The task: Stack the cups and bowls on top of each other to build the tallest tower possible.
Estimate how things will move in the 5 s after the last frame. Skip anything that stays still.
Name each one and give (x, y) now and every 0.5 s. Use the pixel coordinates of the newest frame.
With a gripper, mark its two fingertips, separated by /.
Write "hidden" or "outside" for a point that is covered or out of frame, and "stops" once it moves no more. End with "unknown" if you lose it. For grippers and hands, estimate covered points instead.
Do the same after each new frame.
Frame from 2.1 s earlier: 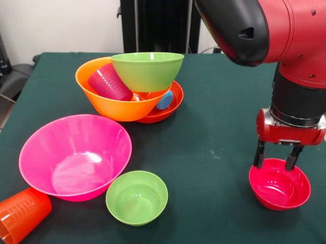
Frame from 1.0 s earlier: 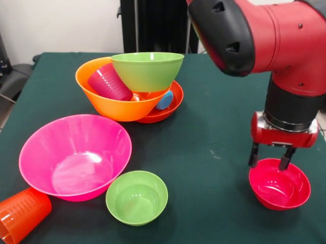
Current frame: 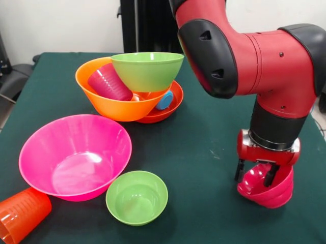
small red bowl: (266, 185) (265, 186) (266, 186) (281, 192) (289, 196) (285, 197) (285, 197) (277, 191) (268, 195) (270, 205) (277, 213)
gripper: (266, 187)/(245, 183) (265, 189)/(243, 186) (265, 189)/(244, 185) (269, 185)/(248, 182) (280, 178)/(256, 174) (281, 177)/(257, 173) (273, 179)/(250, 175) (263, 187)/(242, 183) (260, 207)/(238, 202) (261, 218)/(239, 213) (261, 229)/(248, 226)

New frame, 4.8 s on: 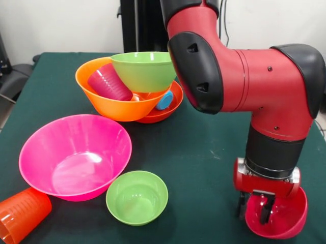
small red bowl: (277, 211) (277, 216) (278, 217) (292, 219) (299, 210) (301, 198) (301, 169) (304, 107) (305, 38) (281, 1) (235, 0)
gripper: (261, 224)/(247, 221) (261, 230)/(248, 227) (261, 230)/(249, 227) (262, 213)/(262, 213) (270, 203)/(270, 203) (271, 198)/(271, 198) (272, 172)/(272, 172) (274, 107)/(274, 107) (282, 24)/(282, 24) outside outside

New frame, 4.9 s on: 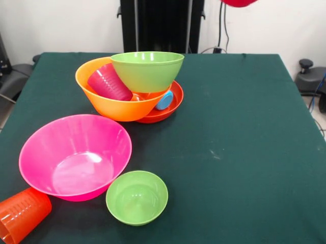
small red bowl: (239, 0) (220, 0) (211, 0) (196, 1) (187, 11) (181, 22) (176, 25) (184, 12) (184, 7) (160, 20) (143, 57)
gripper: outside outside outside outside (156, 7)/(156, 7) (157, 25)/(157, 25) (152, 27)/(152, 27) (160, 11)/(160, 11) (157, 5)/(157, 5) (133, 17)/(133, 17) (118, 20)/(117, 20)

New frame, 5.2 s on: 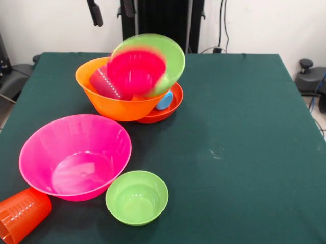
small red bowl: (137, 72) (168, 131) (166, 154) (166, 164) (171, 163) (171, 163) (171, 163) (171, 163) (178, 168) (182, 173) (186, 176)
small green bowl: (137, 198) (137, 198) (131, 208) (131, 208) (131, 208) (131, 208) (131, 208) (131, 209) (136, 207) (140, 205) (140, 204)
gripper: (126, 17)/(109, 22) (128, 14)/(104, 22) (128, 14)/(103, 21) (129, 21)/(103, 29) (185, 85)/(161, 95) (214, 123)/(192, 133) (198, 149)/(177, 157) (181, 175)/(160, 181) (178, 186)/(159, 191) (178, 192)/(158, 198) (176, 193)/(159, 198)

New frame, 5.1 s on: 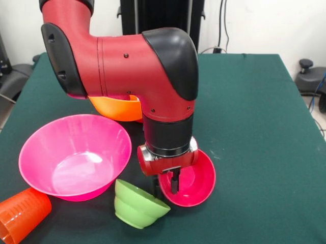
small red bowl: (187, 177) (186, 176) (185, 167) (202, 135) (222, 73) (234, 12) hidden hidden hidden (177, 0) (173, 2)
gripper: (175, 194)/(160, 198) (170, 192)/(170, 192) (161, 184)/(161, 184) (177, 161)/(177, 161) (193, 99)/(193, 99) (204, 27)/(204, 27) outside outside outside outside (154, 6)/(154, 6)

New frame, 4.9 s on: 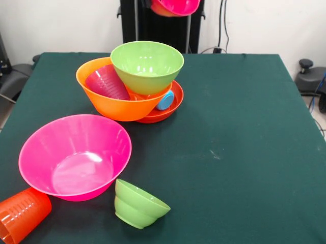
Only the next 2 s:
small red bowl: (174, 1) (171, 8) (173, 15) (162, 21) (149, 22)
gripper: (154, 4)/(154, 4) (154, 20)/(154, 20) (158, 28)/(158, 28) (148, 36)/(148, 36) (134, 35)/(134, 35)

